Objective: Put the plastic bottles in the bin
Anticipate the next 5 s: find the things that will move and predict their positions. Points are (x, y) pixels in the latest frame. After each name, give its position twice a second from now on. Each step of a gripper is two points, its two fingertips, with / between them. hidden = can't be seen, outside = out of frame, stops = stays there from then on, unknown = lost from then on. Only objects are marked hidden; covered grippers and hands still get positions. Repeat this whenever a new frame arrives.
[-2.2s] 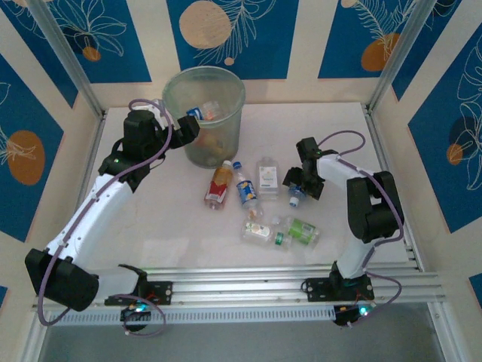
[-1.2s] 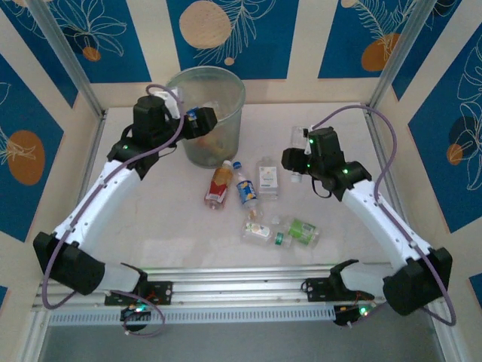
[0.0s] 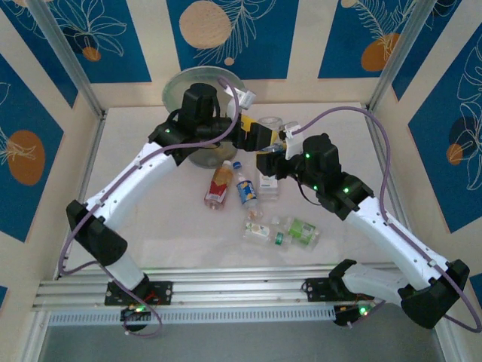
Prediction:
translucent green bin: (206, 115) (206, 115) (206, 115) (206, 115) (206, 115) (206, 116) (197, 123) (190, 127) stops
blue-label bottle with white cap: (270, 142) (268, 139) (256, 127) (232, 98) (208, 70) (207, 99) (202, 117) (199, 121) stops
left gripper: (247, 121)/(276, 139) (250, 121)/(275, 136) (242, 112)/(264, 123) (217, 89)/(240, 95) (193, 66)/(215, 66) (195, 91)/(215, 91) (192, 108)/(212, 108) (184, 111)/(210, 110) (182, 109)/(213, 110) (166, 90)/(199, 90) (188, 145)/(217, 150)
right gripper: (261, 153)/(282, 148) (258, 152)/(283, 145) (262, 153)/(291, 147) (278, 158)/(309, 153) (294, 162)/(328, 160) (293, 164)/(326, 163) (292, 164)/(325, 163) (294, 164)/(328, 161) (294, 167)/(326, 166) (305, 173)/(335, 176) (307, 179)/(336, 186)

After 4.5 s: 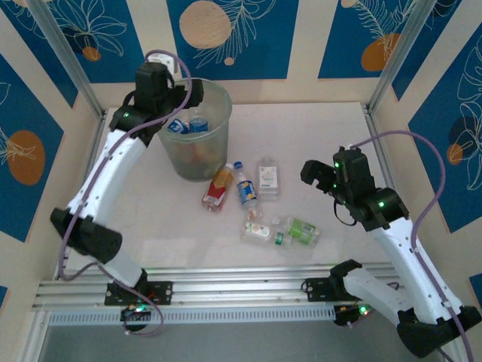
red and gold label bottle: (218, 189) (218, 189) (218, 188) (218, 188) (219, 187) (222, 184) (230, 177) (218, 119) (195, 84) (178, 93) (176, 105)
left gripper: (166, 90)/(199, 90) (188, 145)/(217, 150) (206, 188)/(231, 198) (208, 187)/(230, 196) (210, 186)/(229, 194) (213, 183)/(230, 191) (218, 176)/(235, 186) (203, 124)/(222, 135) (181, 91)/(199, 102) (166, 99)/(182, 108) (166, 104)/(185, 112)
right gripper: (305, 173)/(335, 176) (307, 179)/(336, 186) (308, 185)/(336, 195) (309, 185)/(337, 195) (310, 185)/(337, 195) (311, 185)/(338, 195) (312, 185)/(339, 195) stops

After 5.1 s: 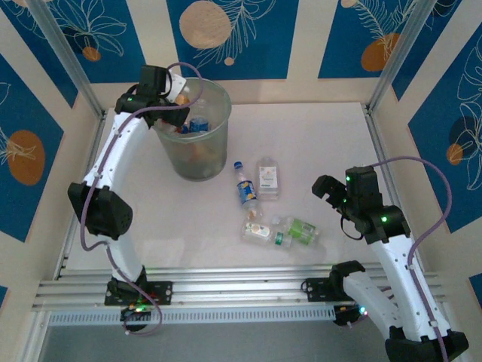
red and gold label bottle: (175, 108) (182, 121) stops
blue-label bottle with blue cap: (247, 192) (247, 192) (247, 192) (247, 192) (247, 192) (247, 192) (248, 191) (250, 190) (251, 187) (248, 184) (254, 166)
left gripper: (166, 105)/(185, 113) (156, 103)/(186, 113) (161, 115)/(195, 123) (187, 143)/(218, 150) (213, 172)/(240, 177) (228, 182)/(253, 186) (234, 184)/(257, 186) (238, 184)/(260, 183) (240, 182)/(259, 180) (239, 176)/(257, 177) (246, 158)/(264, 160)

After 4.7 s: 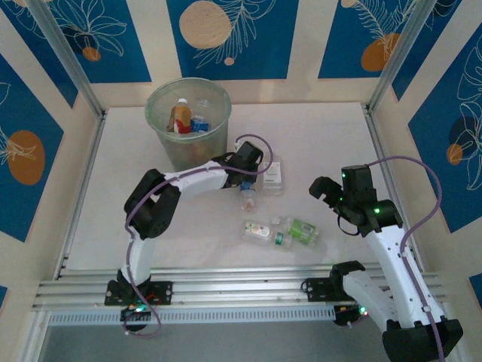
blue-label bottle with blue cap: (247, 183) (259, 153) (264, 105) (224, 64) (192, 74) (189, 87) (193, 97) (200, 105) (209, 113) (212, 115) (212, 115)
left gripper: (238, 174)/(256, 176) (250, 146)/(268, 148) (254, 102)/(273, 105) (211, 68)/(235, 70) (180, 74)/(204, 74) (177, 86)/(199, 86) (181, 97)/(204, 96) (183, 102)/(208, 103) (180, 103)/(211, 107) (181, 80)/(215, 84) (190, 61)/(223, 64)

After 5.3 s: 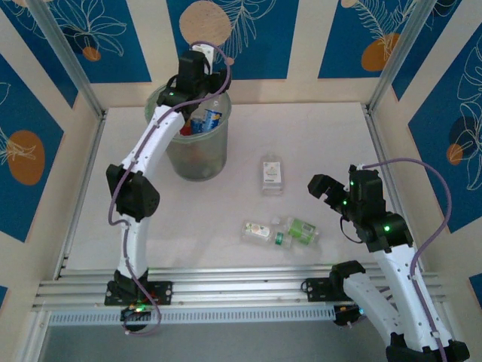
blue-label bottle with blue cap: (212, 115) (212, 115) (212, 115) (209, 116) (203, 120) stops
left gripper: (197, 72)/(227, 76) (203, 75)/(230, 81) (206, 79)/(227, 84) (201, 79)/(220, 83) (193, 84)/(212, 84) (194, 87)/(214, 88) (190, 96)/(221, 99) (201, 125)/(230, 136) (212, 154)/(240, 174) (236, 189)/(247, 216) (254, 211)/(252, 240)

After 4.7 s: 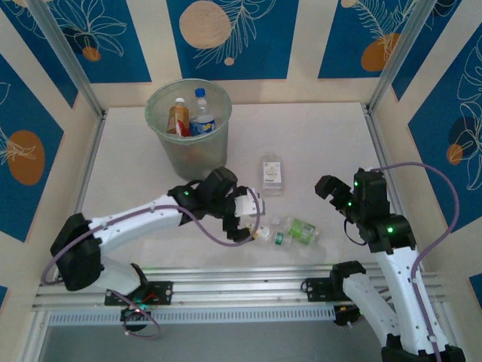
blue-label bottle with blue cap: (203, 121) (203, 121) (203, 121) (203, 121) (203, 121) (203, 121) (203, 121) (203, 121) (203, 121) (200, 122) (193, 124)
clear bottle with green neck band: (264, 233) (264, 233) (264, 233) (262, 224) (253, 190) (229, 134) (178, 80) (173, 89) (170, 95) (166, 100) (163, 105)
green-label bottle: (298, 230) (298, 230) (298, 230) (313, 198) (317, 183) stops
left gripper: (249, 205)/(249, 234) (258, 215)/(255, 244) (261, 219)/(256, 244) (260, 214)/(256, 235) (246, 183)/(249, 204) (216, 132)/(230, 151) (165, 86)/(186, 95) (161, 95)/(181, 103) (159, 99)/(180, 107) (156, 102)/(177, 110) (154, 104)/(173, 112)

